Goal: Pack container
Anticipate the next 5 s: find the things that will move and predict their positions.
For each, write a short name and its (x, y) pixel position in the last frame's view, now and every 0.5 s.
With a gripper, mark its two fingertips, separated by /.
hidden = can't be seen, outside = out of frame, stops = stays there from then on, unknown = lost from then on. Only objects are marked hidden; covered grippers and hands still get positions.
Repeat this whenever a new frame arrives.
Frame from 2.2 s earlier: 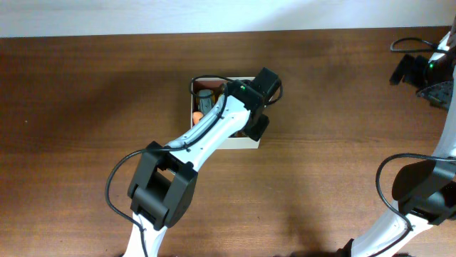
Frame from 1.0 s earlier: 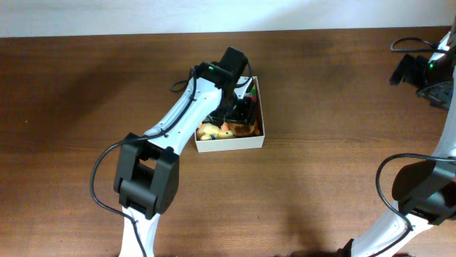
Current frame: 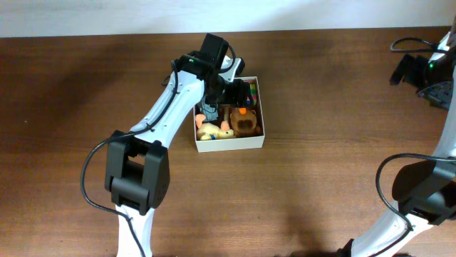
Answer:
robot's left gripper: (234, 103)/(253, 103) (219, 103)/(240, 105) (222, 111)/(243, 117) (218, 111)/(239, 118) (214, 98)/(236, 105) (155, 84)/(193, 86) (106, 92)/(149, 85) (97, 84)/(141, 73) (116, 150)/(152, 143) (116, 161)/(152, 156) (118, 165)/(154, 161)

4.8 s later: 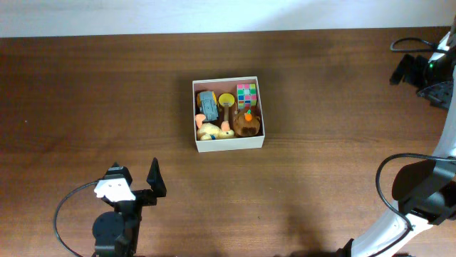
robot's right gripper: (392, 82)/(427, 101) (392, 82)/(427, 101) (392, 82)/(427, 101) (392, 82)/(427, 101) (392, 82)/(427, 101) (348, 64)/(386, 74) (312, 94)/(353, 93) (324, 128)/(365, 125) (323, 152)/(361, 149) (319, 153)/(356, 148) (313, 159)/(349, 155)

